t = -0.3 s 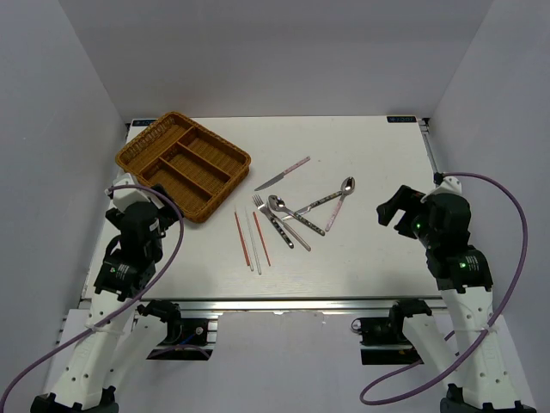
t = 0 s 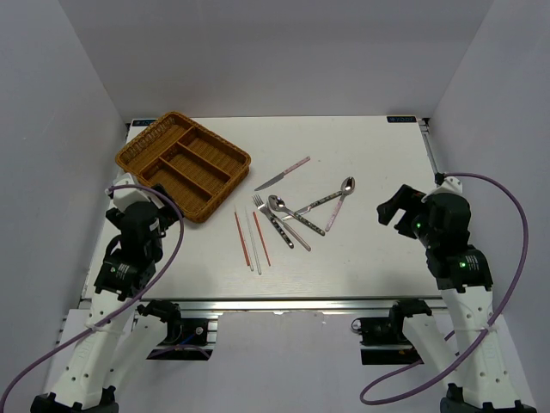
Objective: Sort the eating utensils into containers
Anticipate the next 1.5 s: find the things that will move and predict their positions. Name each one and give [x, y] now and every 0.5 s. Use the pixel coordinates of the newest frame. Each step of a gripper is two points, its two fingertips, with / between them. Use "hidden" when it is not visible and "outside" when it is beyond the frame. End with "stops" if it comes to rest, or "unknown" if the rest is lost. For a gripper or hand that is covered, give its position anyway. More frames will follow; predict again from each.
robot's left gripper: [141, 213]/[169, 198] [146, 213]/[174, 199] [149, 213]/[178, 200] [198, 198]/[222, 190]
robot's right gripper: [379, 206]/[406, 216] [336, 208]/[362, 216] [333, 211]/[339, 213] [338, 199]/[338, 199]

